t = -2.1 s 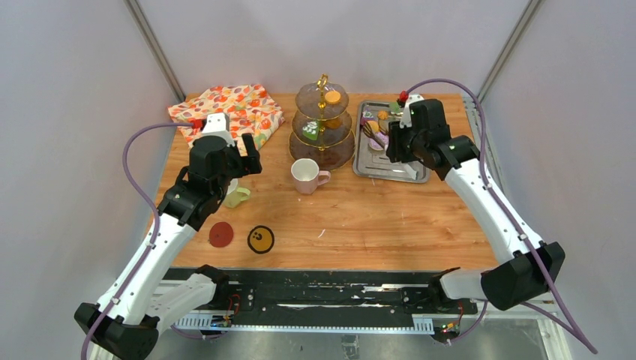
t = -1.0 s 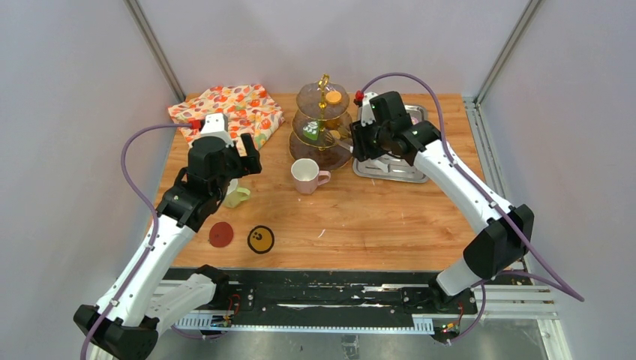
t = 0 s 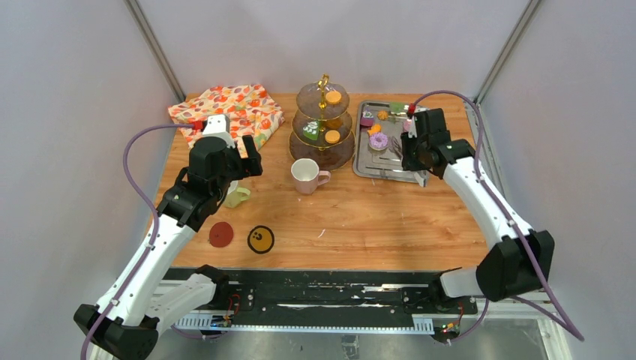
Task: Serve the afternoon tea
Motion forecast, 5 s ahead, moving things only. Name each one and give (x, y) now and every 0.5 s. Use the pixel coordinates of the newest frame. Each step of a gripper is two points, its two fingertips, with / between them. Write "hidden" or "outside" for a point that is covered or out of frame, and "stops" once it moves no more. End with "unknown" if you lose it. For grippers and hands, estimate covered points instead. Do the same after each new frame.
metal tongs with white handle: (405, 160) (391, 162) (390, 160) (395, 159) (398, 160) (398, 161) (399, 164) (402, 161) (405, 151) (404, 139) (403, 136)
purple frosted donut: (378, 141) (378, 140) (380, 136) (381, 134) (382, 133) (381, 133) (381, 130) stops
robot's right gripper: (404, 164)/(411, 163) (391, 168)/(403, 167) (391, 163)/(402, 163) (395, 161)/(402, 160) (399, 160)/(411, 160) (395, 164)/(407, 163) (394, 165)/(404, 163) (398, 161)/(403, 161) (402, 157)/(410, 157) (400, 138)/(410, 139) (400, 139)/(409, 140)

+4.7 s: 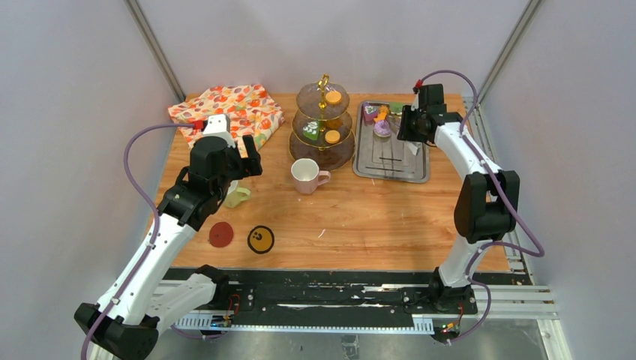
metal tongs with white handle: (402, 135) (403, 137) (404, 141) (411, 143) (410, 145) (409, 140) (408, 136) (405, 141) (407, 142) (414, 139) (401, 125)
purple frosted donut: (383, 128) (383, 128) (384, 127) (387, 127) (387, 127) (386, 126) (386, 126) (386, 125) (386, 124) (390, 114) (369, 91)
robot's right gripper: (399, 137)/(408, 138) (401, 140)/(410, 141) (402, 143)/(408, 145) (410, 146)/(416, 147) (407, 155)/(417, 158) (407, 142)/(416, 146) (406, 139)/(415, 144) (404, 143)/(408, 146) (407, 144)/(409, 146) (414, 143)/(417, 145) (399, 128)/(402, 128)

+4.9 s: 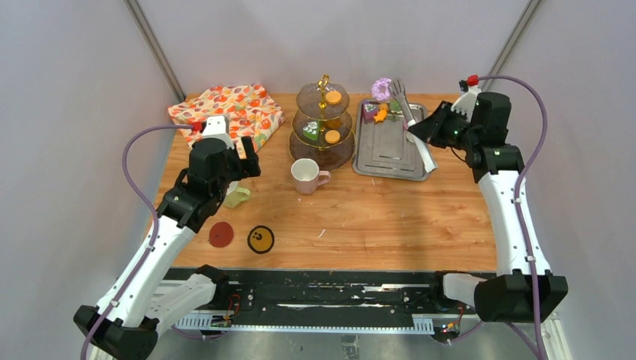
metal tongs with white handle: (411, 124) (372, 128) (352, 127) (347, 129) (348, 133) (353, 133) (356, 132) (368, 124) (403, 125) (418, 141) (421, 149)
purple frosted donut: (383, 89) (333, 96) (312, 96) (313, 99) (314, 103) (317, 105) stops
robot's right gripper: (410, 129)/(413, 130) (367, 134)/(369, 134) (351, 131)/(353, 131) (345, 132)/(348, 133) (348, 138)/(351, 139) (351, 138)/(357, 139) (355, 135)/(364, 136) (365, 129)/(375, 130) (395, 126)/(404, 128) (421, 145)/(430, 147) (423, 155)/(432, 157)

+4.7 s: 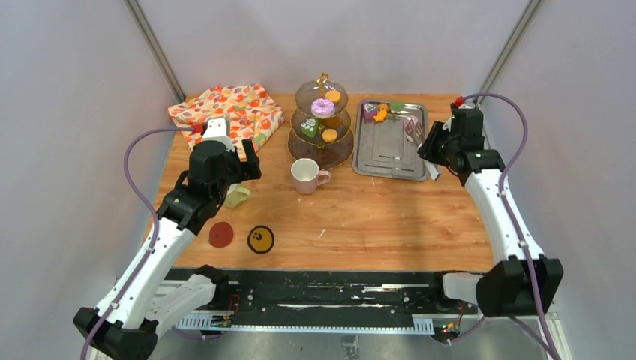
metal tongs with white handle: (422, 149) (421, 149) (419, 149) (416, 148) (406, 140) (396, 131) (381, 123) (345, 120) (334, 117) stops
white cupcake with cherry: (411, 135) (411, 135) (411, 135) (410, 135) (391, 119) (372, 102) (347, 88) (305, 90) stops
robot's right gripper: (420, 151)/(428, 153) (423, 156)/(434, 158) (419, 160)/(430, 161) (417, 152)/(428, 153) (419, 153)/(426, 153) (419, 148)/(426, 148) (380, 123)/(387, 121) (343, 127)/(350, 124) (332, 120)/(339, 118) stops

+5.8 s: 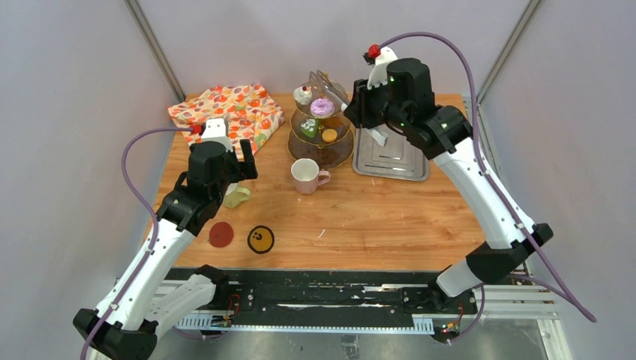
metal tongs with white handle: (347, 107) (419, 143) (418, 150) (415, 146) (412, 141) (412, 142) (416, 146) (399, 154) (380, 163) (363, 156) (355, 150)
round pink pastry: hidden (408, 121) (408, 121) (408, 121) (407, 121) hidden (405, 123) (383, 133) (357, 144) hidden hidden
robot's right gripper: (346, 112)/(353, 110) (413, 145)/(421, 144) (417, 153)/(426, 154) (410, 153)/(421, 153) (410, 144)/(422, 145) (412, 140)/(416, 140) (416, 148)/(422, 148) (402, 149)/(408, 148) (381, 172)/(386, 171) (362, 158)/(367, 156) (352, 154)/(360, 152)

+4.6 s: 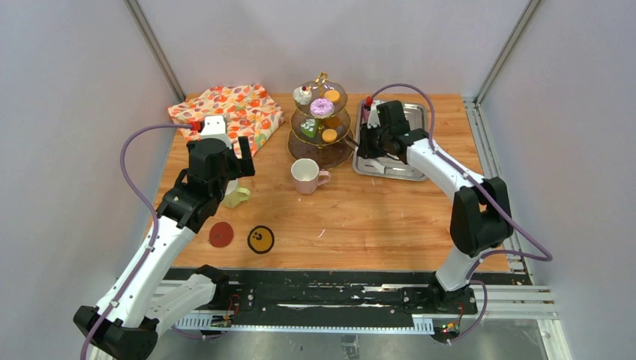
metal tongs with white handle: (359, 150) (353, 150) (371, 152) (402, 153) (404, 138) (395, 124) (390, 124) (384, 124) (389, 131) (395, 142) (371, 168)
purple cake slice: (371, 111) hidden (371, 111) (371, 111) (370, 112) (369, 112) (368, 111) (367, 110) (370, 114) (373, 120) (340, 145)
robot's right gripper: (358, 153)/(363, 152) (351, 152)/(361, 150) (363, 151)/(372, 149) (412, 156)/(422, 157) (402, 141)/(412, 143) (390, 125)/(400, 125) (385, 125)/(396, 123) (381, 126)/(389, 125) (385, 132)/(390, 131) (395, 145)/(400, 145) (367, 167)/(372, 166)

